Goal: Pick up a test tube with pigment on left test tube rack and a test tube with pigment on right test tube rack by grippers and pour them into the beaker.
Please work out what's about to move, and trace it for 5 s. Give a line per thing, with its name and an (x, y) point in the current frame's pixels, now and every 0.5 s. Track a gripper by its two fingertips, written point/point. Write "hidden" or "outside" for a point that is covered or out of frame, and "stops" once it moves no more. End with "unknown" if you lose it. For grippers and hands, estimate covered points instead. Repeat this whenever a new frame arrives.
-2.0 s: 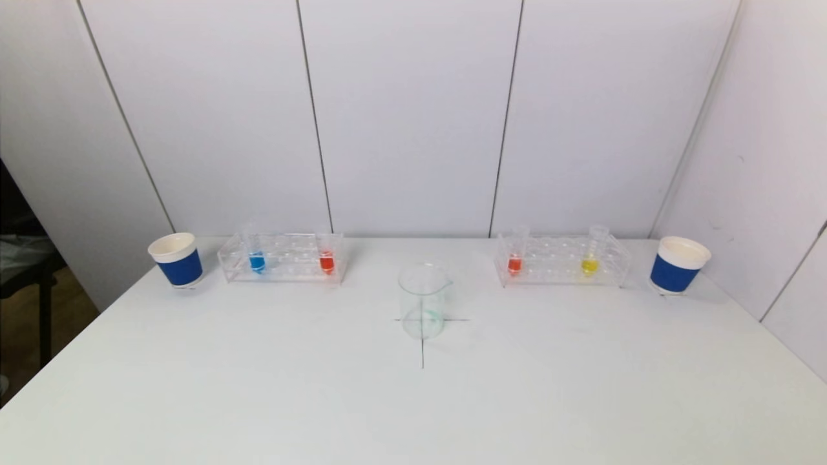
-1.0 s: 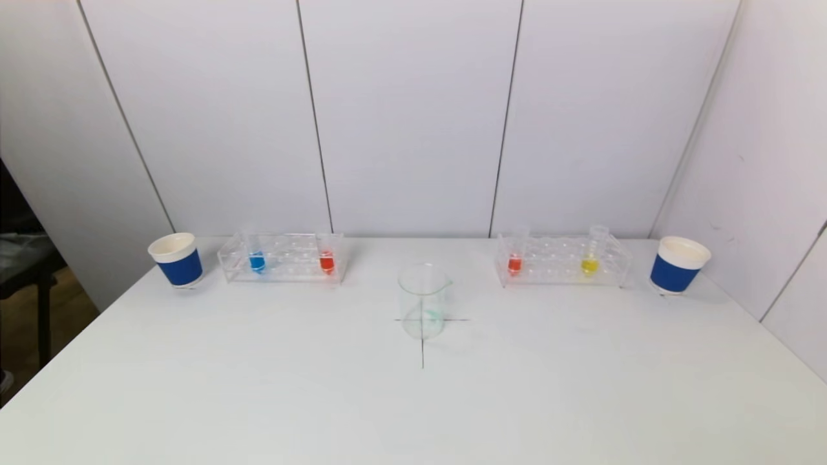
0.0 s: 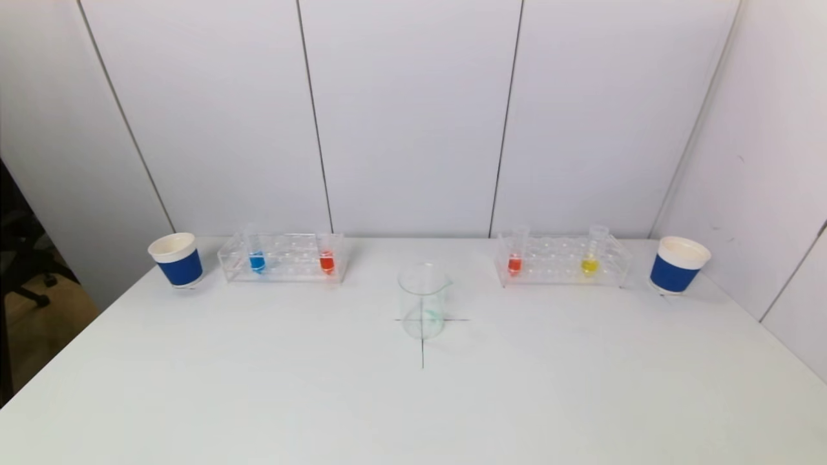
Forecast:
robot's right gripper: outside outside (713, 230)/(792, 224) (638, 234)/(703, 230) (608, 243)/(667, 240) (596, 252)/(651, 251) (591, 250)/(645, 250) (589, 236)/(643, 237) (586, 229)/(639, 231) (581, 229)/(632, 230) (578, 228)/(629, 229)

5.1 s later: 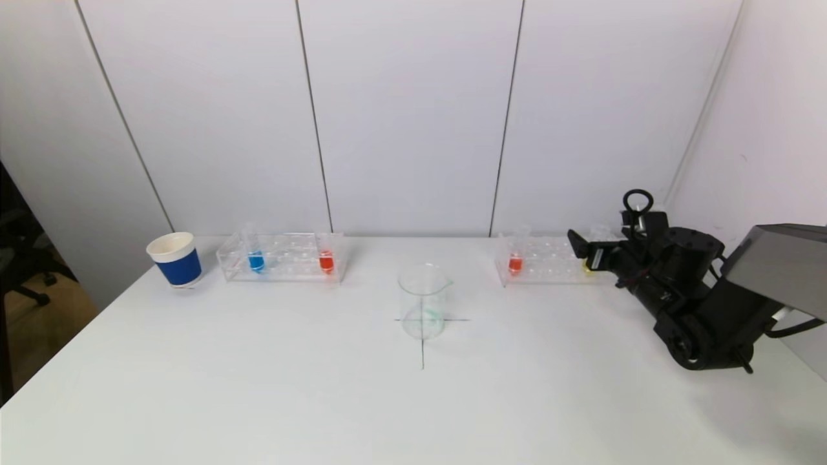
robot's right gripper: (578, 228)/(628, 229) (577, 229)/(628, 230) (577, 229)/(627, 231) (579, 230)/(629, 231) (578, 229)/(628, 230) (576, 229)/(626, 230) (575, 229)/(625, 230) (576, 229)/(626, 230) (592, 229)/(609, 230) stops

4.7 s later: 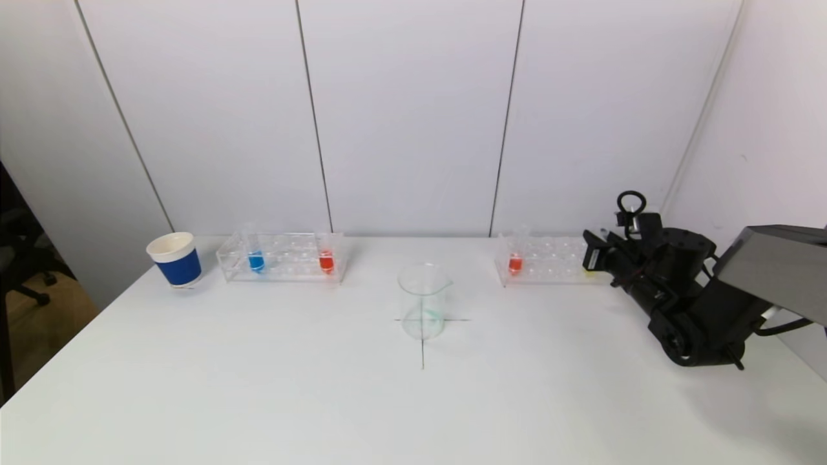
test tube with yellow pigment: (596, 252) (599, 242) (608, 210) (612, 157) (597, 118) (541, 140) (506, 192) (483, 215) (467, 230) (465, 234) (462, 239)
robot's right gripper: (593, 230)/(605, 230) (597, 222)/(610, 222) (610, 187)/(623, 187) (631, 125)/(646, 124) (591, 85)/(607, 80) (527, 112)/(542, 102) (490, 178)/(502, 165) (466, 204)/(476, 190) (451, 229)/(458, 215) (452, 241)/(458, 227) (451, 242)/(457, 228)

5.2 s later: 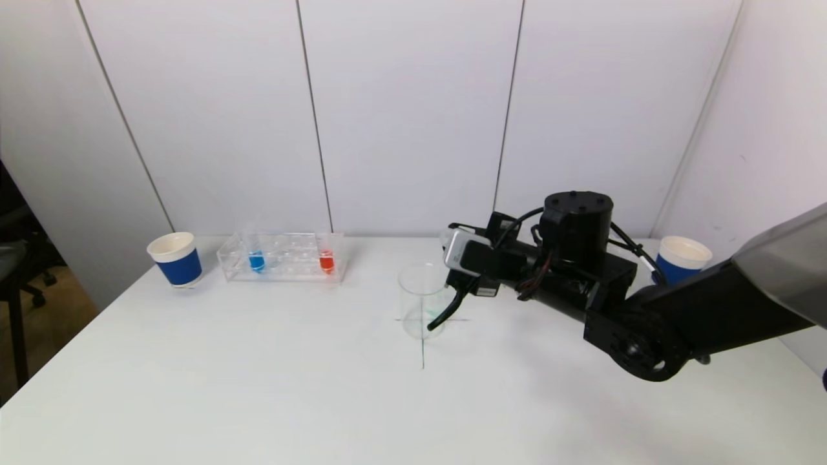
test tube with yellow pigment: (461, 240) (454, 234) (447, 228) (443, 226) (441, 221) (441, 214) (443, 208) (442, 206) (443, 212) (444, 221) (446, 230)
robot's right gripper: (450, 238)/(455, 224) (437, 223)/(443, 209) (432, 222)/(437, 208) (429, 224)/(433, 210) (428, 221)/(432, 206) (426, 210)/(430, 194) (430, 205)/(433, 189) (428, 204)/(429, 188) (429, 212)/(430, 198) (428, 224)/(429, 210) (429, 233)/(430, 219)

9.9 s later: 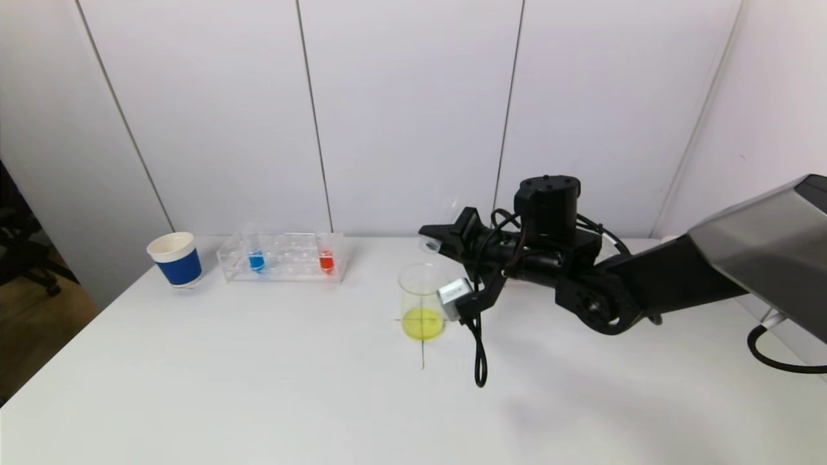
test tube with yellow pigment: (439, 226) (443, 226) (470, 185) (499, 141) (578, 96) (642, 93) (690, 119) (733, 146) (715, 183) (702, 214) (693, 231)
robot's right gripper: (429, 236)/(424, 226) (429, 231)/(427, 217) (442, 183)/(446, 166) (477, 122)/(489, 105) (552, 75)/(568, 63) (668, 54)/(687, 49) (739, 66)/(758, 66) (735, 113)/(752, 114) (714, 154)/(730, 155) (703, 185)/(718, 186) (696, 205)/(711, 207)

